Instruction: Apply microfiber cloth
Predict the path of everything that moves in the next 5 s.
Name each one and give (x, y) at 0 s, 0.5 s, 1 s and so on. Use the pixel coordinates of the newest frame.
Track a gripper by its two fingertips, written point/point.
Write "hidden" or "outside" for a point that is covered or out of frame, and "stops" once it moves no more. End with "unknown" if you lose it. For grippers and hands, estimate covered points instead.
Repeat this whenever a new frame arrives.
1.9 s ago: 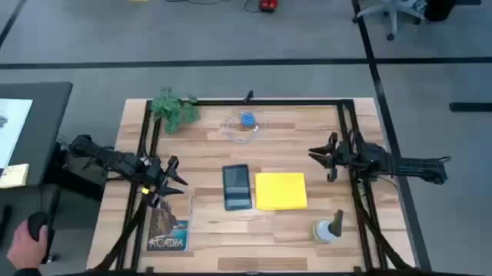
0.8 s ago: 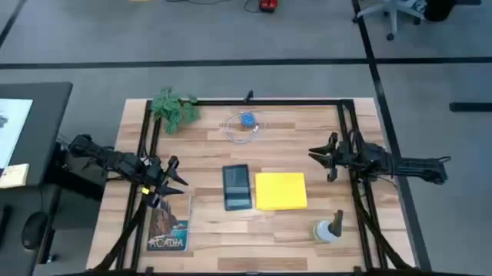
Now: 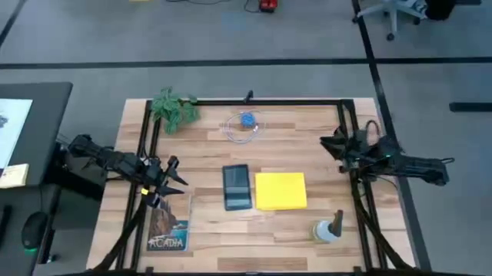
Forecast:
spray bottle with black nozzle: (327, 228) (327, 228) (327, 228) (327, 228) (327, 228) (327, 228) (327, 228) (327, 228) (328, 233) (328, 239) (328, 243)
left gripper: (188, 185)/(184, 192) (188, 185)/(184, 192) (188, 185)/(184, 192) (191, 182)/(187, 190) (193, 182)/(191, 190) (196, 185)/(194, 192) stops
right gripper: (320, 138)/(320, 143) (306, 138)/(307, 146) (289, 181)/(291, 199) (273, 179)/(276, 190) (258, 172)/(262, 178) (247, 167)/(252, 170) (255, 162)/(260, 166) (307, 168)/(311, 179) (334, 208)/(338, 220) (337, 223)/(340, 236) (335, 231)/(339, 244)

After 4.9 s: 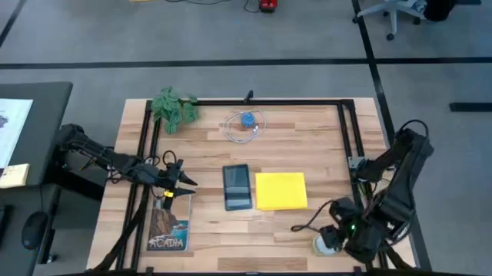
spray bottle with black nozzle: (327, 243) (329, 245) (307, 228) hidden hidden (294, 228) stops
left gripper: (198, 184)/(196, 192) (198, 184)/(196, 192) (198, 182)/(197, 189) (198, 180)/(197, 188) (199, 179)/(198, 187) (199, 179)/(198, 187) (200, 177)/(200, 182) (203, 176)/(203, 179) (211, 183)/(210, 186) (219, 190)/(218, 193) (227, 188)/(226, 192)
right gripper: (335, 230)/(339, 243) (335, 234)/(338, 249) (305, 197)/(310, 227) (286, 194)/(295, 225) (271, 196)/(283, 227) (268, 185)/(280, 215) (261, 174)/(269, 190) (255, 166)/(259, 169) (253, 166)/(257, 169) (250, 166)/(254, 169) (243, 168)/(248, 170)

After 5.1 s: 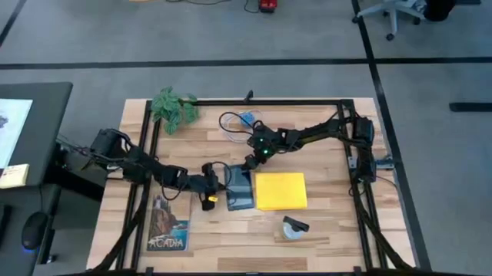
dark smartphone: (239, 187) (239, 184) (237, 191) (235, 187) (258, 164) (267, 167) (276, 169) (276, 172) (277, 175) (273, 176) (263, 170)
yellow microfiber cloth: (281, 191) (281, 191) (281, 191) (281, 191) (281, 191) (281, 191) (281, 191) (281, 191) (281, 190) (277, 187) (269, 182)
left gripper: (229, 187)/(228, 191) (230, 177)/(229, 181) (233, 171)/(233, 175) (226, 160)/(225, 164) (224, 166)/(223, 169) (247, 166)/(246, 176) (270, 165)/(270, 183) (272, 172)/(272, 180) (274, 178)/(273, 181) (270, 179)/(270, 181) (260, 172)/(260, 175)
right gripper: (241, 169)/(246, 171) (237, 169)/(241, 172) (237, 173)/(241, 176) (234, 168)/(239, 170) (265, 150)/(268, 153) (276, 153)/(278, 157) (286, 156)/(287, 160) (286, 152)/(287, 160) (290, 153)/(290, 162) (298, 158)/(297, 168) (303, 162)/(302, 171)

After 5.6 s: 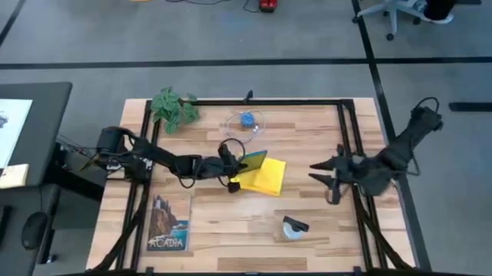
spray bottle with black nozzle: (294, 228) (294, 228) (294, 228) (294, 228) (294, 228) (294, 228) (294, 228) (294, 228) (294, 228) (294, 229) (283, 216)
left gripper: (247, 164)/(248, 167) (250, 166)/(250, 169) (252, 169)/(253, 172) (255, 171)/(255, 174) (255, 171)/(255, 174) (255, 171)/(255, 174) (255, 171)/(255, 174) (255, 171)/(255, 174) (254, 170)/(254, 173) (250, 167)/(250, 170) (248, 165)/(248, 168)
right gripper: (310, 166)/(308, 175) (303, 196)/(302, 203) (295, 225)/(295, 232) (288, 255)/(288, 261) (302, 248)/(300, 261) (306, 239)/(302, 254) (307, 229)/(302, 245) (306, 221)/(299, 236) (294, 216)/(288, 230) (288, 215)/(284, 226) (281, 202)/(278, 210)

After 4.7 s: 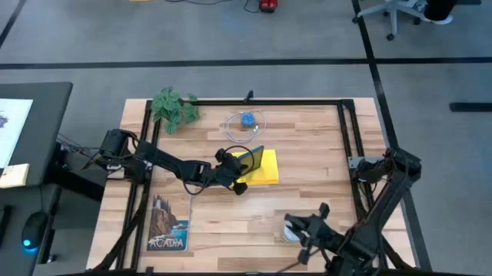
spray bottle with black nozzle: (294, 229) (284, 213) stops
right gripper: (287, 215)/(285, 225) (281, 199)/(277, 207) (283, 194)/(277, 203) (288, 196)/(279, 210) (295, 201)/(290, 219) (309, 207)/(308, 223) (309, 204)/(311, 219) (305, 198)/(310, 213) (300, 194)/(307, 209) (287, 194)/(298, 215) (278, 197)/(289, 221)

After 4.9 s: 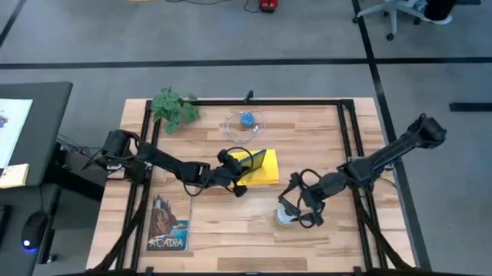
dark smartphone: (251, 162) (252, 163) (252, 164) (253, 165) (256, 167) (258, 170) (258, 172) (259, 175) (259, 176) (259, 176) (255, 167)
spray bottle with black nozzle: (288, 212) (288, 212) (288, 212) (288, 212) (288, 212) (287, 212) (287, 212) (287, 212) (287, 207) (289, 203) (295, 197)
left gripper: (249, 167)/(250, 170) (250, 168)/(250, 171) (250, 169)/(251, 172) (251, 170)/(252, 173) (254, 173)/(255, 176) (256, 175)/(257, 178) (257, 178)/(258, 181) (257, 181)/(258, 184) (258, 182)/(258, 186) (257, 182)/(258, 186) (252, 174)/(253, 178)
right gripper: (278, 197)/(290, 221) (278, 197)/(288, 221) (277, 196)/(286, 221) (276, 196)/(284, 222) (272, 197)/(279, 222) (269, 197)/(277, 221) (270, 197)/(276, 219) (271, 197)/(275, 217) (272, 196)/(274, 210) (273, 197)/(275, 208) (281, 188)/(281, 203)

